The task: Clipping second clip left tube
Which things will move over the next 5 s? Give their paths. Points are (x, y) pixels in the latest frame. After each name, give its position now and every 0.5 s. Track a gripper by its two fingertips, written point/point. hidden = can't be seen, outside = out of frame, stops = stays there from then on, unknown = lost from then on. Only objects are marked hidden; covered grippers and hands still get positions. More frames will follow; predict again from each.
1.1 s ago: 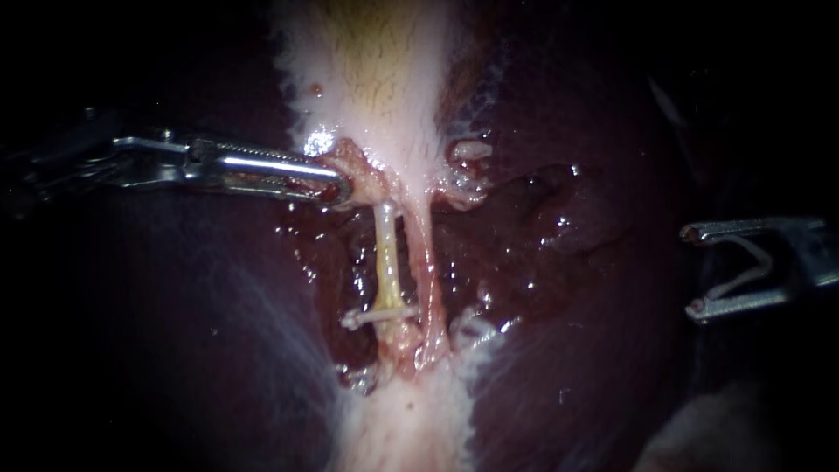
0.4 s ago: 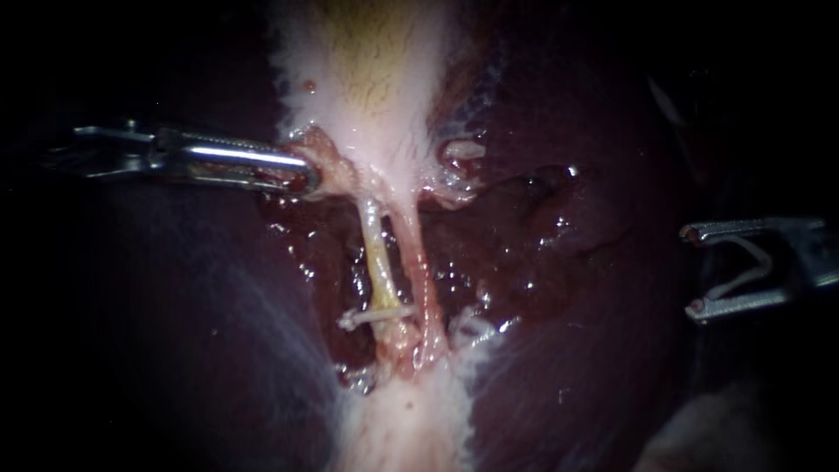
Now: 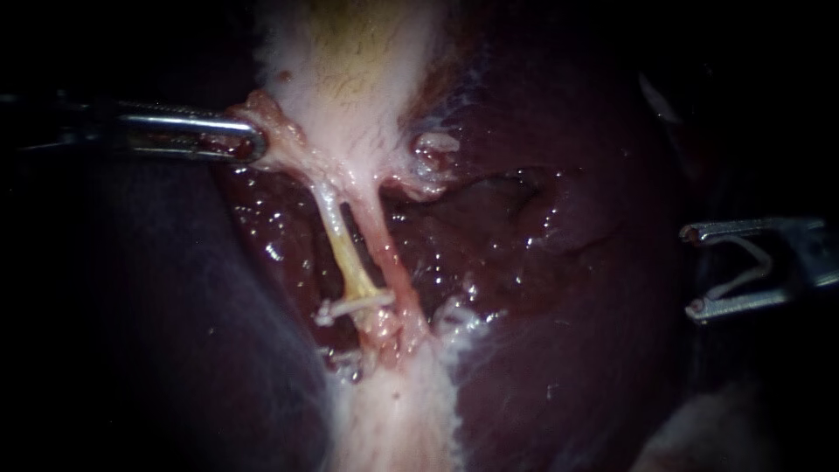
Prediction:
white surgical clip: (735, 269) (719, 272) (619, 274) (498, 275) (452, 282) (405, 290) (394, 283) (364, 288) (346, 306) (340, 319) (333, 332)
right gripper: (684, 233)/(688, 311) (668, 237)/(671, 315) (571, 239)/(565, 318) (455, 241)/(437, 320) (416, 250)/(398, 326) (376, 259)/(360, 332) (367, 256)/(352, 323) (345, 262)/(324, 328) (322, 287)/(307, 344) (308, 306)/(299, 353) (294, 324)/(292, 363)

